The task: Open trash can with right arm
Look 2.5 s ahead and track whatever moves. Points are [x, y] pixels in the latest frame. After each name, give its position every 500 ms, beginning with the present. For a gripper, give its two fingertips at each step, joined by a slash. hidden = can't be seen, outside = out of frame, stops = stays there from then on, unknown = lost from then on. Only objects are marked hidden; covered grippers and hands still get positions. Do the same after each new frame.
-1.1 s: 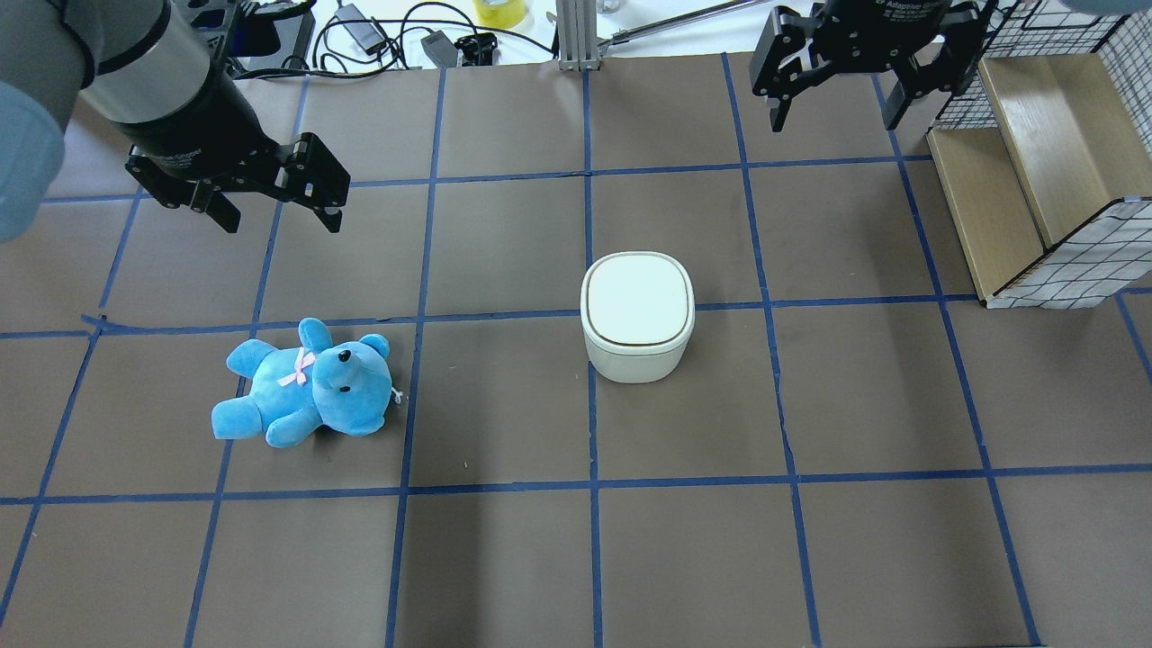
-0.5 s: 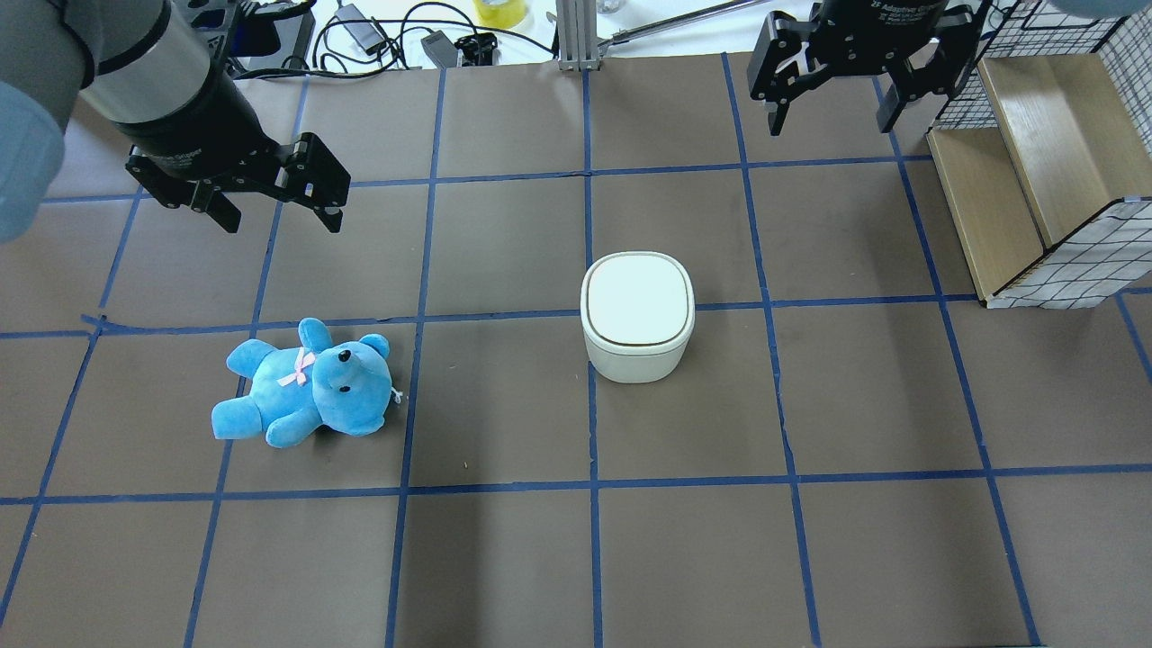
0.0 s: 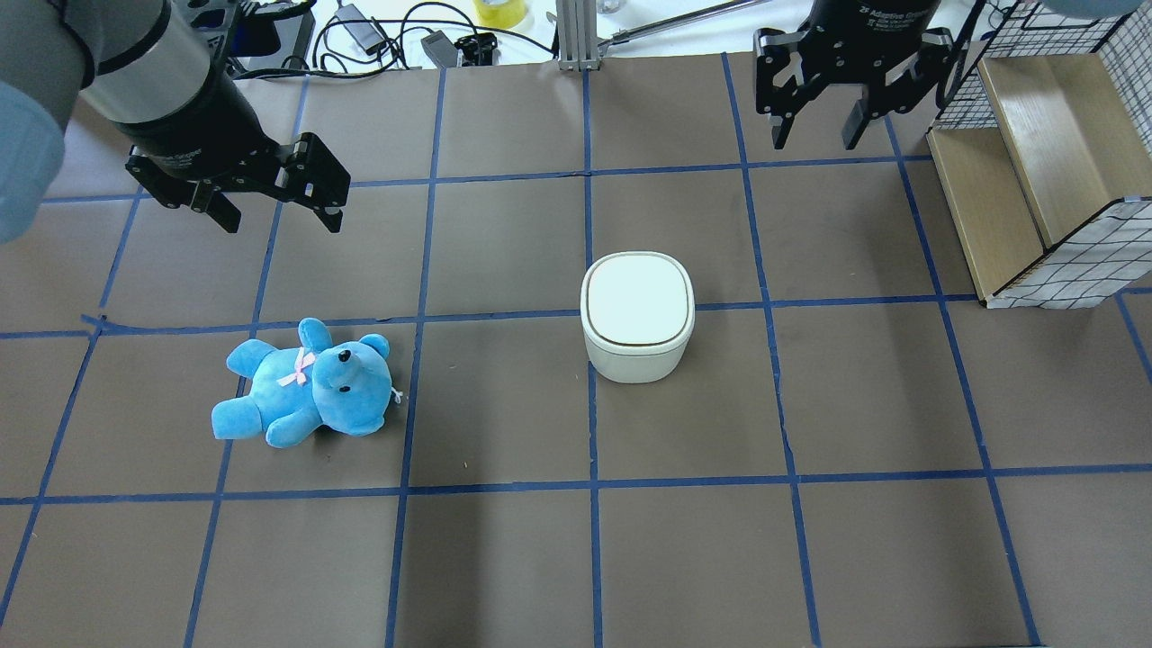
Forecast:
white trash can lid: [637, 297] [637, 297] [637, 297] [637, 299] [633, 295] [614, 284]
robot's right gripper: [774, 152]/[814, 155] [697, 225]/[698, 225] [657, 296]/[658, 296] [661, 324]/[662, 325] [660, 311]/[662, 311] [652, 207]/[727, 211]

